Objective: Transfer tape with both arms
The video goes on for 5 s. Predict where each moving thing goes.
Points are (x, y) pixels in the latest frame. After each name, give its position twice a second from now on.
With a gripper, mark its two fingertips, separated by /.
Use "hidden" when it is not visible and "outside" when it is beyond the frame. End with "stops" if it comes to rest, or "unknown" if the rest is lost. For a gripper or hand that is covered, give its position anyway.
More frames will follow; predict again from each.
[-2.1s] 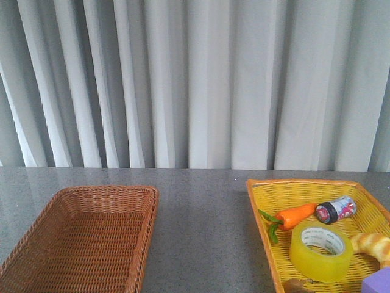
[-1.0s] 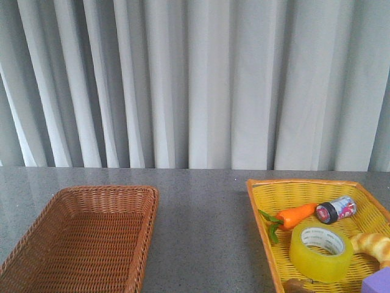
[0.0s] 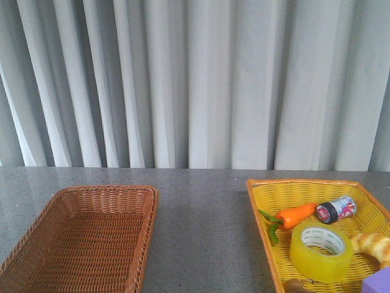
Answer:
yellow tape roll: (321, 252) (321, 252) (321, 252) (321, 252) (321, 252) (321, 252) (321, 252) (320, 252) (324, 238) (293, 231) (215, 254)
robot's right gripper: outside outside outside outside outside (367, 245)/outside (331, 245)/(362, 247) (325, 249)/(350, 250) (340, 248)/(351, 248) (319, 196)/(328, 195) (221, 233)/(228, 228)

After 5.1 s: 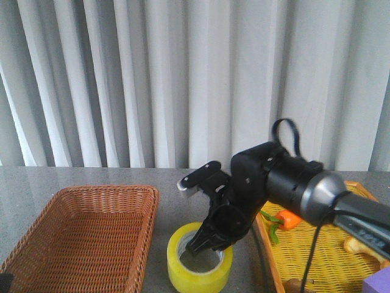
yellow tape roll: (200, 258) (200, 269) (200, 269) (200, 269) (200, 269) (200, 269) (200, 269) (200, 269) (200, 269) (202, 269) (192, 236)
robot's left gripper: outside outside outside outside (10, 279)/outside (107, 221)/(134, 244) (176, 222)/(197, 242) (189, 236)/(205, 254) (191, 252)/(200, 262) (191, 254)/(197, 261) (184, 219)/(190, 226)
robot's right gripper: (214, 241)/(222, 235) (208, 239)/(220, 230) (256, 223)/(274, 213) outside outside stops

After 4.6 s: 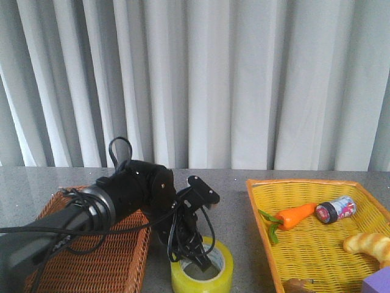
yellow tape roll: (202, 267) (189, 227) (153, 237) (118, 247) (90, 255) stops
robot's left gripper: (190, 250)/(196, 257) (176, 204)/(183, 211) (91, 181)/(99, 186) (73, 228)/(80, 232) (73, 237)/(85, 244) (51, 195)/(75, 202) outside/(26, 214) outside outside outside outside

